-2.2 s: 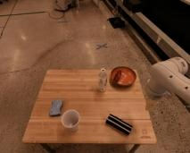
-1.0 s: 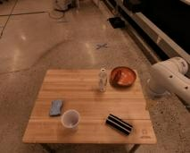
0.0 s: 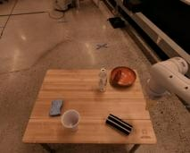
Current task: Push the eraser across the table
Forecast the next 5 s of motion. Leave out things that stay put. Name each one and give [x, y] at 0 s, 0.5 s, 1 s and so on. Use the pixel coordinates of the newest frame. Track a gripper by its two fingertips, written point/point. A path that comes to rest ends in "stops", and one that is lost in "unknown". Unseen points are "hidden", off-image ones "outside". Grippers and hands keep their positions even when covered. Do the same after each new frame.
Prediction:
black eraser with white stripes: [119, 124] [119, 124] [119, 124] [119, 124] [119, 124] [119, 124] [119, 124] [119, 124] [119, 124] [118, 124] [115, 122]
robot's right gripper: [145, 108]/[141, 91] [146, 112]/[142, 95] [145, 121]/[142, 104] [144, 125]/[141, 108] [144, 133]/[143, 115] [139, 139]/[137, 122] [136, 134]/[135, 129] [133, 133]/[133, 131] [132, 133]/[132, 131] [131, 133]/[130, 131] [125, 131]/[125, 129]

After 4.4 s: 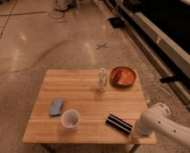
black eraser with white stripes: [119, 124] [116, 122] [113, 121] [107, 118] [104, 114] [100, 111] [97, 107] [93, 104] [91, 100] [89, 96] [87, 92]
robot's right gripper: [132, 133]/[132, 131] [126, 131]/[126, 130] [121, 128]/[121, 127] [116, 125]/[116, 123] [111, 122]/[110, 121] [107, 119]/[106, 118] [103, 114]/[103, 113] [99, 111]/[99, 109] [96, 107]/[96, 106] [92, 103]/[92, 102] [89, 99]/[88, 98]

